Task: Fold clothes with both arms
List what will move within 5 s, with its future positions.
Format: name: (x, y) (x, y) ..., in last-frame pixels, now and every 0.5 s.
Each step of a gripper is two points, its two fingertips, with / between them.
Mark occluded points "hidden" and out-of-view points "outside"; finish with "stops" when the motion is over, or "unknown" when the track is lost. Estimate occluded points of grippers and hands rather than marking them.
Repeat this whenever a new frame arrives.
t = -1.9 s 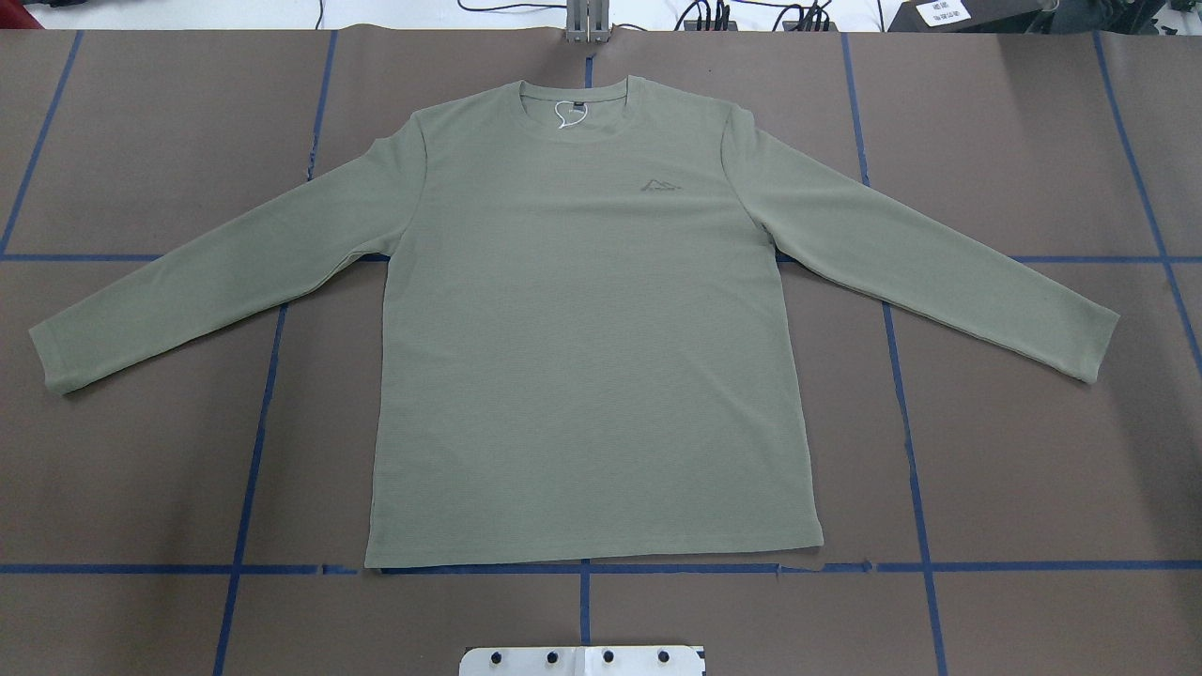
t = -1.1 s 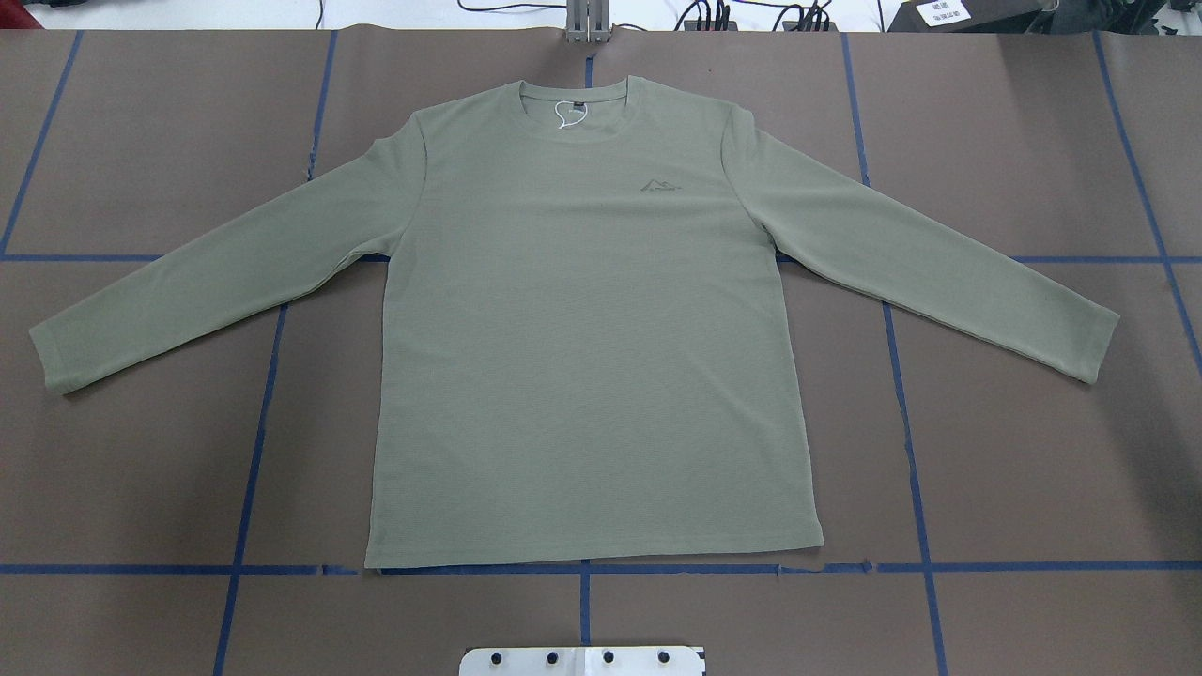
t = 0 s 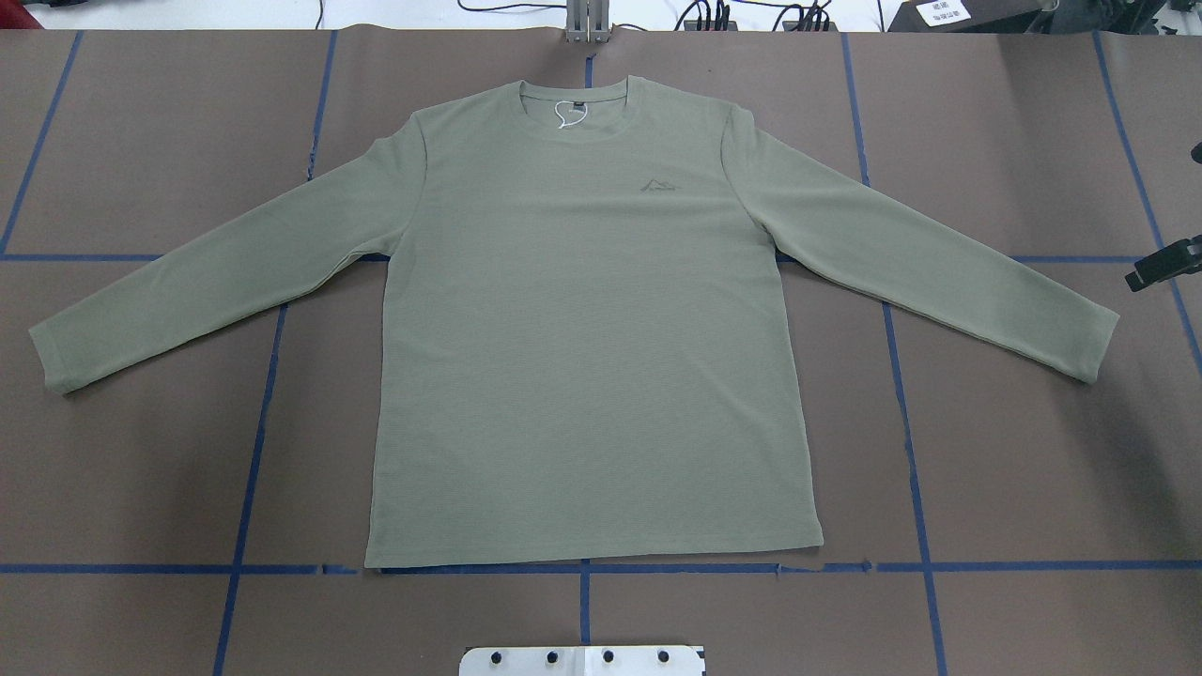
robot's right gripper: (1133, 285)/(1197, 266) (1110, 309)/(1165, 293) (1065, 298)/(1120, 286) (1069, 313)/(1124, 301) (1085, 337)/(1141, 326) (1074, 346)/(1131, 334) (1076, 349)/(1127, 338) (1082, 349)/(1111, 343) (1093, 344)/(1096, 343) (1090, 329)/(1093, 328) (1027, 250)/(1029, 250)

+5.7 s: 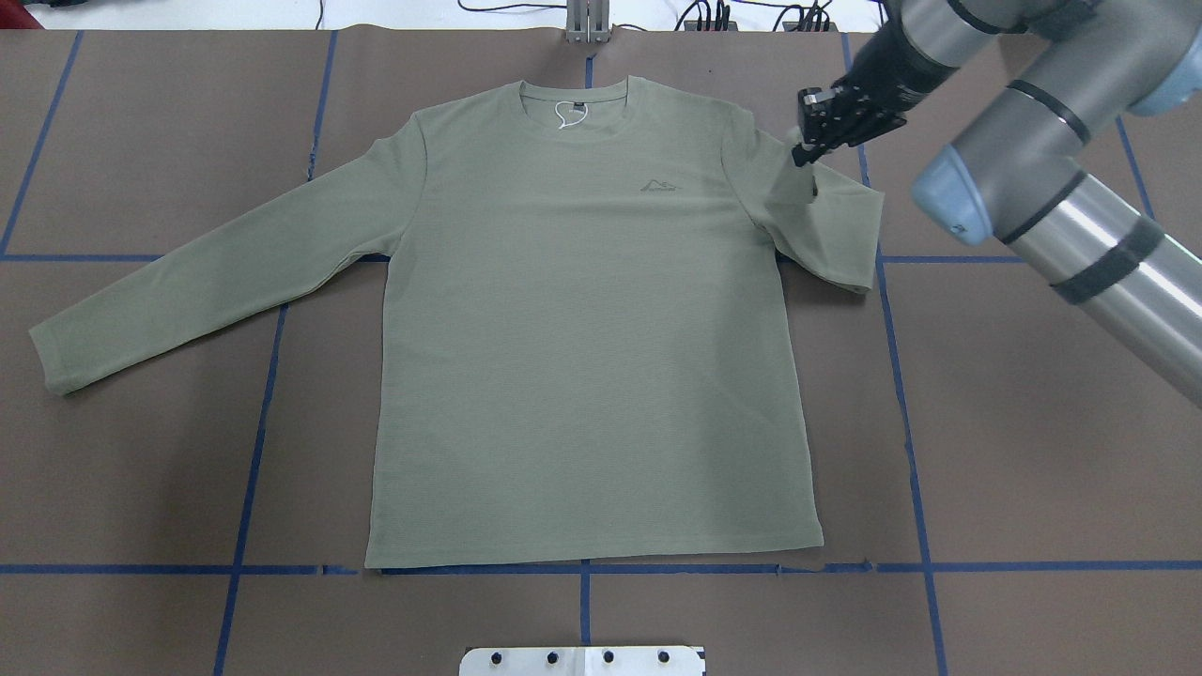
robot's left gripper: outside outside outside outside outside outside outside outside outside outside/(9, 242) outside/(44, 270)
robot's right gripper: (793, 159)/(796, 159) (637, 89)/(641, 89) (511, 91)/(515, 91) (453, 170)/(457, 169) (454, 205)/(458, 204) (432, 211)/(436, 210) (364, 217)/(426, 206) (359, 204)/(436, 200) (462, 187)/(539, 187) (600, 169)/(677, 170) (740, 168)/(820, 159)

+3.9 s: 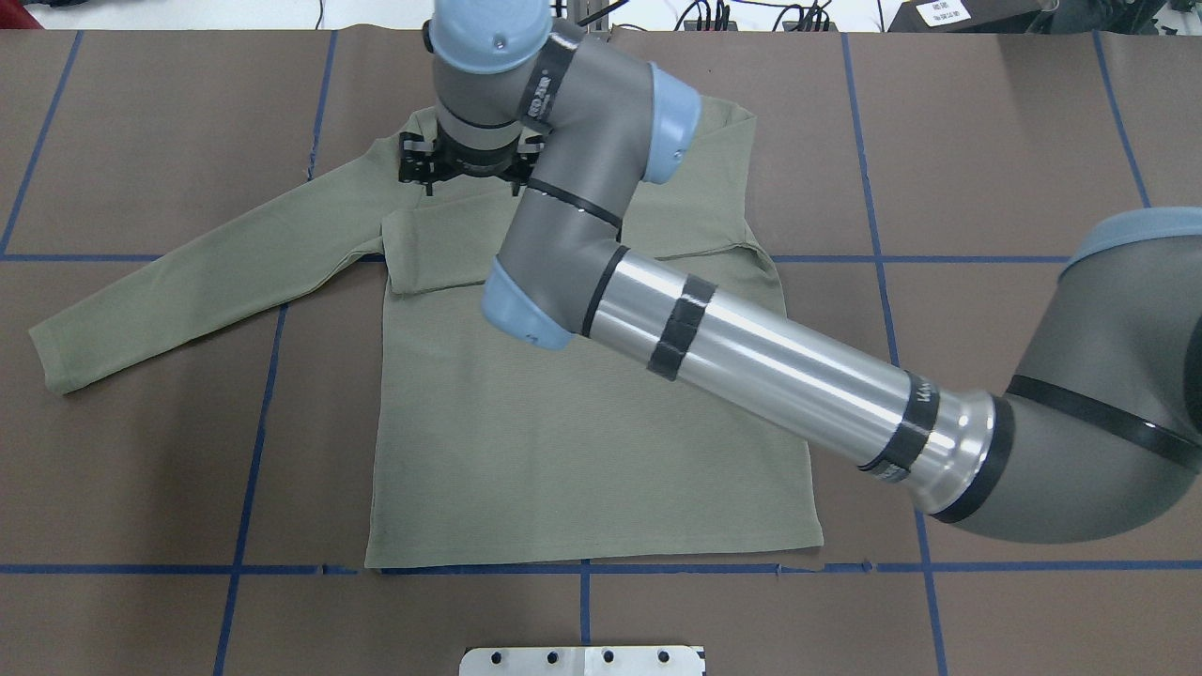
robot's left gripper: outside outside outside/(38, 260) (7, 319)/(74, 302) outside/(69, 328) outside/(67, 334) (2, 357)/(72, 341) (7, 361)/(77, 346) (17, 361)/(76, 348) (23, 360)/(74, 349) (27, 363)/(75, 353)
robot's right gripper: (431, 189)/(508, 189) (568, 175)/(645, 176) (711, 164)/(792, 157) (797, 189)/(878, 177) (807, 203)/(887, 191) stops

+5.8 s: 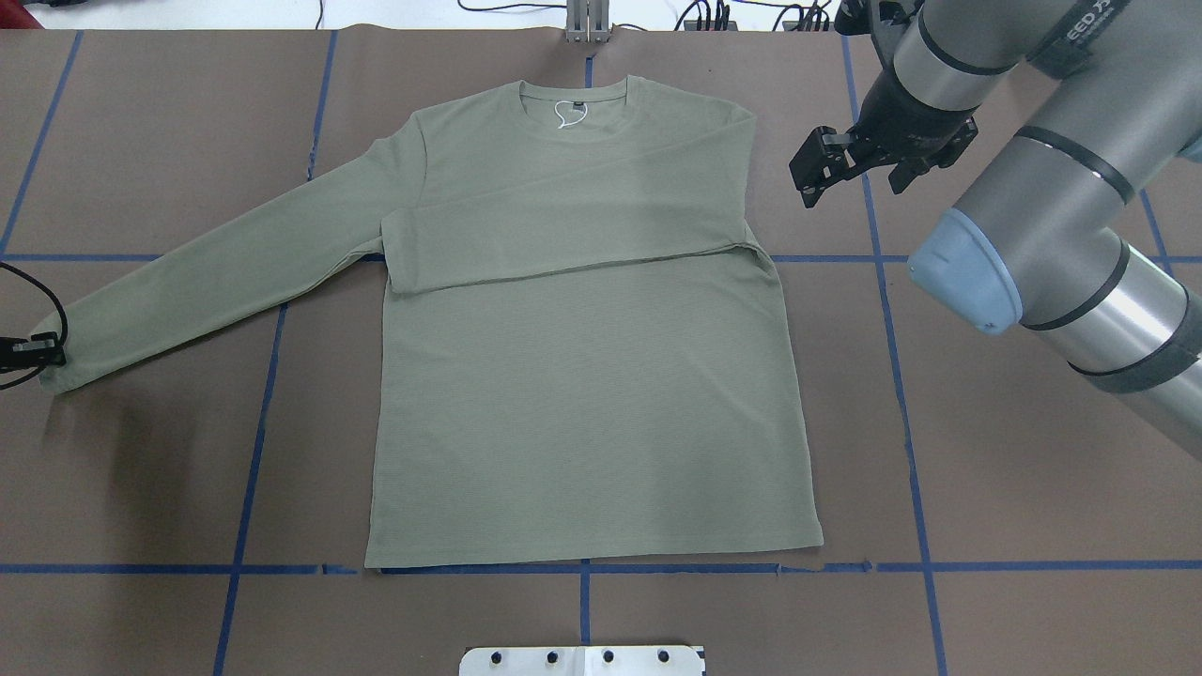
sage green long-sleeve shirt: (539, 325) (541, 325) (551, 325) (563, 325) (574, 326) (585, 329) stops
robot's left gripper: (54, 358)/(61, 356) (70, 351)/(72, 351) (150, 322)/(152, 321) (283, 234)/(285, 233) (387, 155)/(389, 154) (551, 84)/(554, 82) (653, 140)/(656, 138) (671, 186)/(673, 185) (722, 232)/(729, 227) (702, 243)/(758, 204) (658, 255)/(716, 217)
robot's right gripper: (808, 201)/(889, 188) (817, 202)/(897, 189) (863, 220)/(945, 208) (928, 250)/(1011, 240) (977, 265)/(1063, 255) (986, 268)/(1072, 259) (988, 274)/(1074, 265) (990, 274)/(1076, 266) (987, 272)/(1072, 264) (980, 269)/(1065, 262) (966, 274)/(1050, 268)

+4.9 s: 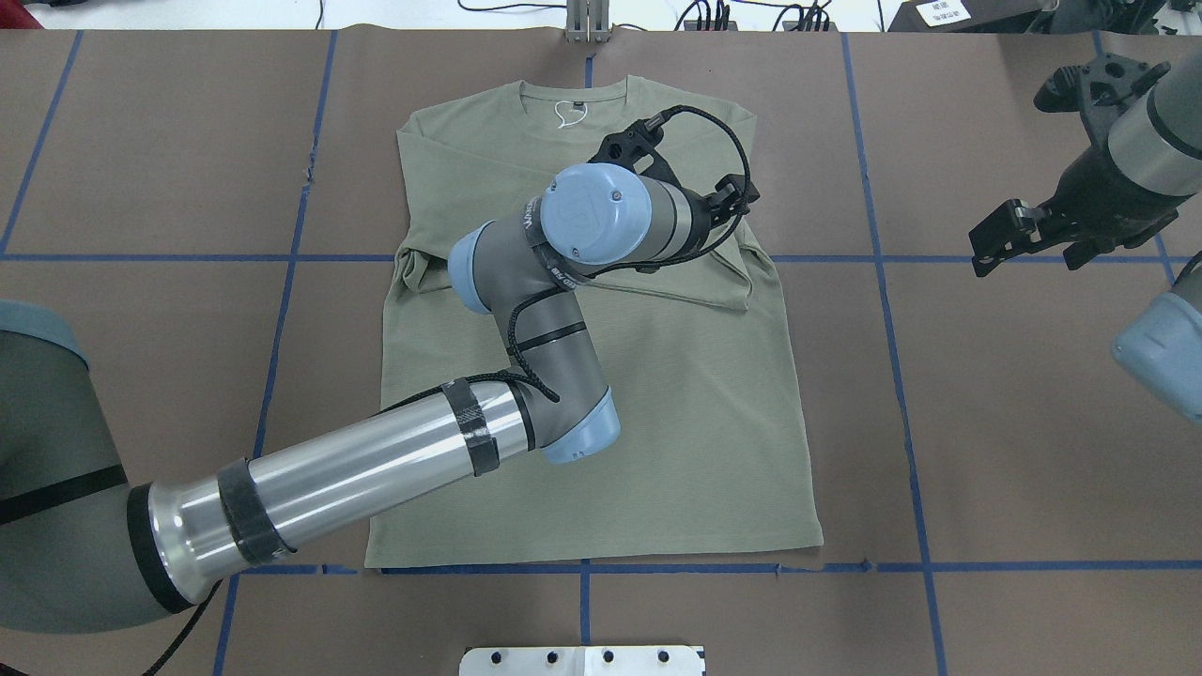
robot's left gripper: (679, 249)/(737, 209) (564, 275)/(626, 245) (416, 312)/(487, 297) (315, 348)/(388, 340) (299, 368)/(373, 362) (304, 373)/(377, 367) (308, 372)/(381, 366) (309, 372)/(382, 366) stops
robot's right gripper: (977, 270)/(1062, 263) (891, 309)/(972, 309) (813, 387)/(891, 389) (778, 459)/(854, 460) (781, 512)/(856, 510) (783, 537)/(857, 532) (782, 542)/(856, 536) (785, 546)/(858, 541) (795, 548)/(843, 545) (813, 547)/(819, 546) (806, 546)/(809, 545)

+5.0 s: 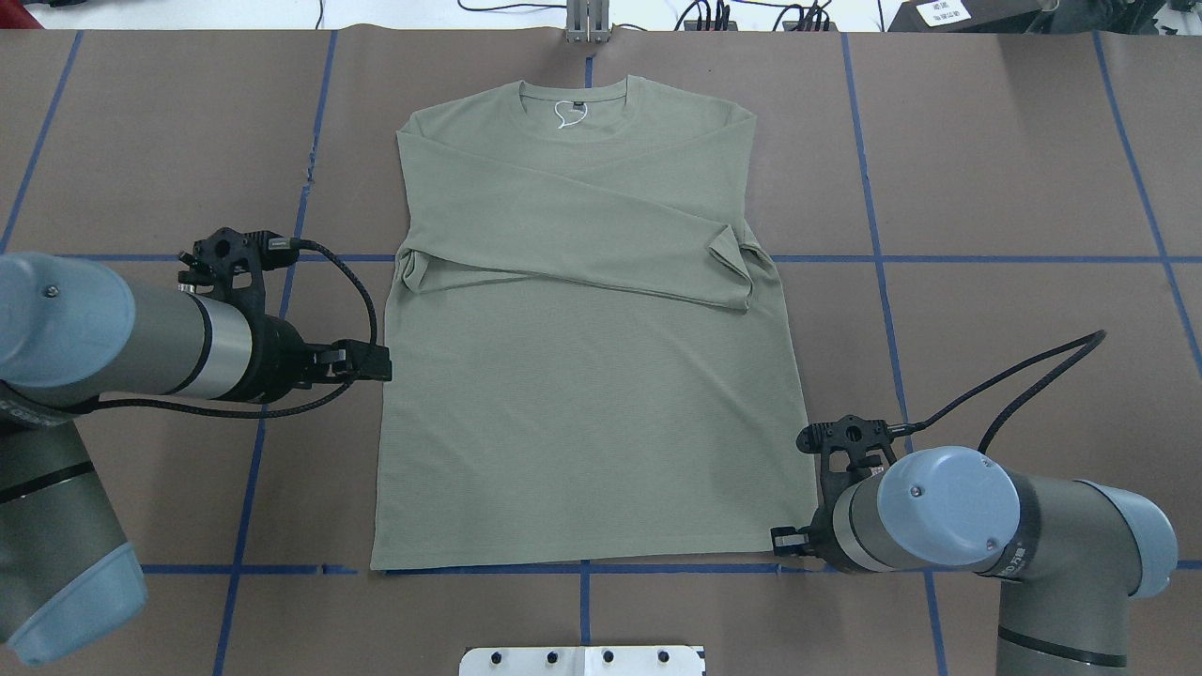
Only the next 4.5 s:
sage green long-sleeve shirt: (588, 332) (588, 332) (588, 332) (588, 332) (588, 332) (588, 332) (588, 332) (588, 331) (592, 340) (595, 403)
robot's left gripper: (315, 379)/(388, 372) (347, 511)/(420, 495) (356, 582)/(431, 562) (348, 560)/(422, 540) (347, 552)/(417, 533) (362, 551)/(416, 536) (386, 548)/(406, 542) (402, 538)/(406, 537) (403, 539)/(408, 538) (394, 647)/(400, 646)
robot's right gripper: (806, 545)/(810, 545) (802, 543)/(805, 543) (800, 538)/(803, 538) (801, 534)/(804, 534) (802, 532)/(806, 531) (803, 529)/(807, 529) (804, 528)/(807, 528) (808, 521)/(811, 521) (826, 532)/(830, 532) (859, 602)/(863, 602)

